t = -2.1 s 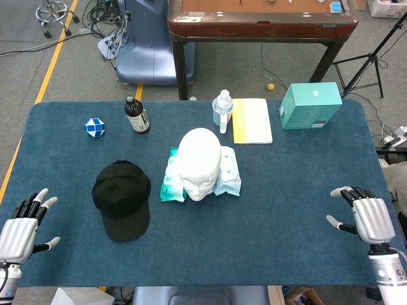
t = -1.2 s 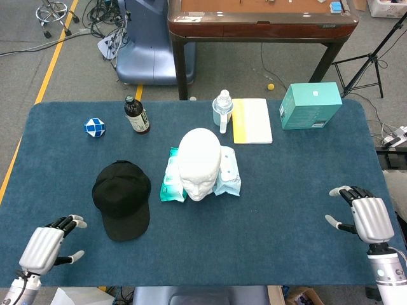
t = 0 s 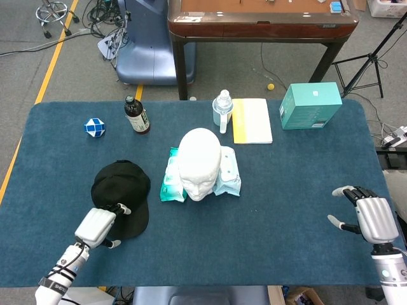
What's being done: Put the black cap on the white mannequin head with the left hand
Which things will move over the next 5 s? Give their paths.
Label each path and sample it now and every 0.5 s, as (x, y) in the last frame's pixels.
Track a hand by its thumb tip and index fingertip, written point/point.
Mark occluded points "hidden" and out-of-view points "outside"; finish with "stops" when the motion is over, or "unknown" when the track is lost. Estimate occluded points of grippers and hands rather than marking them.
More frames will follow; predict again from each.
black baseball cap: (121, 198) (108, 184) (108, 184) (108, 184) (108, 184) (108, 184) (106, 180) (103, 172) (102, 166) (101, 163) (102, 160)
left robot hand: (120, 241)/(130, 213) (105, 231)/(113, 201) (109, 230)/(112, 209) (111, 228)/(110, 213) (110, 226)/(108, 213) (108, 225)/(106, 213) (106, 220)/(103, 207) (103, 210)/(100, 194) (99, 202)/(96, 189) (96, 197)/(93, 190) (93, 192)/(91, 187)

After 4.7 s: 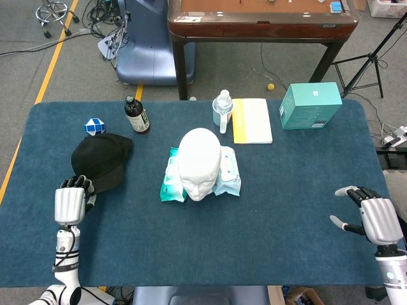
black baseball cap: (100, 162) (102, 159) (104, 154) (103, 139) (126, 129) (162, 130) (186, 142) (194, 159) (193, 167) (195, 170) (198, 171)
left robot hand: (95, 196)/(92, 191) (92, 189)/(90, 185) (86, 182)/(83, 177) (84, 175)/(82, 171) (106, 170)/(104, 165) (138, 170)/(136, 164) (164, 182)/(163, 177) (174, 200)/(175, 195) (168, 207)/(170, 201) (153, 210)/(160, 187) (135, 212)/(141, 186)

